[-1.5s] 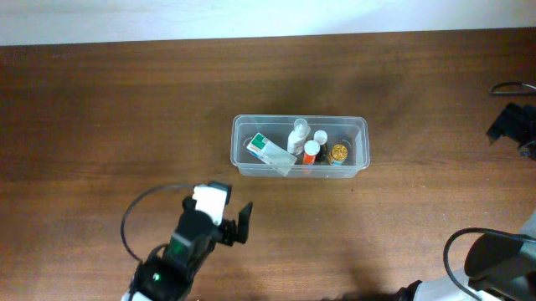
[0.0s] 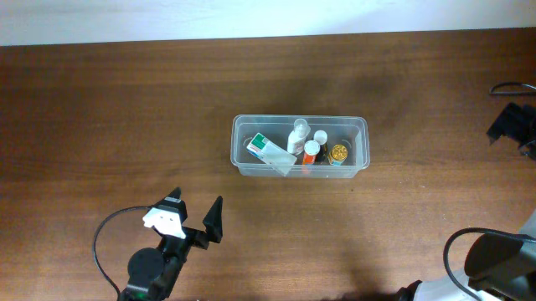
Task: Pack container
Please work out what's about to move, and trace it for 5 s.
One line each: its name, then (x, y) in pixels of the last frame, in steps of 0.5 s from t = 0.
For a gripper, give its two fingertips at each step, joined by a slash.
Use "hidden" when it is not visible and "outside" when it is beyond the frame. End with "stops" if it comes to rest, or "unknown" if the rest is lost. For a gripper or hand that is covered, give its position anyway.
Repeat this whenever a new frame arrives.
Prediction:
robot's left gripper: (180, 189)/(219, 198) (171, 186)/(211, 194) (169, 191)/(209, 198) (168, 191)/(208, 198) (152, 191)/(193, 193) (150, 192)/(192, 192) (141, 193)/(183, 191) stops

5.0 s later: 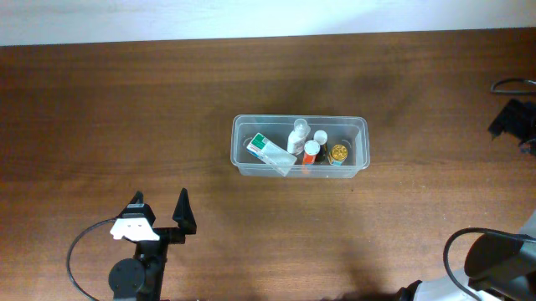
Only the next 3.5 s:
robot's right gripper: (496, 135)/outside (496, 86)/outside (420, 139)/(467, 150) (381, 173)/(423, 169) (377, 178)/(420, 171) (384, 176)/(426, 173) (378, 182)/(418, 181) (378, 182)/(418, 181)

